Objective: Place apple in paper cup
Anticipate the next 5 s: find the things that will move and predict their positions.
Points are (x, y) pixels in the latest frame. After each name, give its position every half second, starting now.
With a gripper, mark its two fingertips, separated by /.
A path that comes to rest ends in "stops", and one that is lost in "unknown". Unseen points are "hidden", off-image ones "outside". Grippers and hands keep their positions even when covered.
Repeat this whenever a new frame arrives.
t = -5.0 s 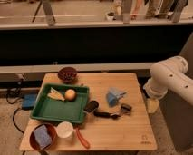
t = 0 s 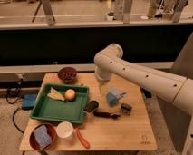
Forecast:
robot's right gripper: (101, 96)/(94, 78) (94, 95)/(87, 77) (91, 95)/(83, 77) (86, 95)/(77, 77) (81, 95)/(72, 78) (77, 95)/(67, 80) (76, 96)/(66, 81) (75, 97)/(64, 83) (74, 99)/(63, 86) (74, 100)/(62, 87) (74, 101)/(62, 88)

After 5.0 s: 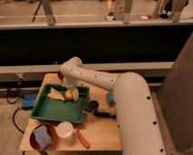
red-yellow apple: (70, 95) (70, 96) (69, 98) (68, 99) (68, 101) (67, 102) (66, 104) (66, 105) (65, 107) (64, 109) (63, 114)
robot's right gripper: (74, 101)/(62, 88) (74, 102)/(63, 90) (72, 101)/(64, 92) (71, 98)/(66, 94) (70, 95)/(69, 94) (70, 94)/(69, 94) (68, 97)/(67, 97) (66, 100)/(65, 99) (63, 105)/(62, 104) (62, 111)/(61, 110) (62, 114)/(60, 113)

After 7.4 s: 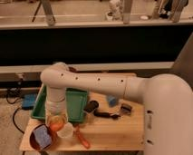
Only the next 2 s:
robot's right gripper: (56, 127)/(54, 127) (57, 128)/(56, 128) (58, 128)/(56, 128) (66, 126)/(49, 130) (71, 124)/(43, 131)

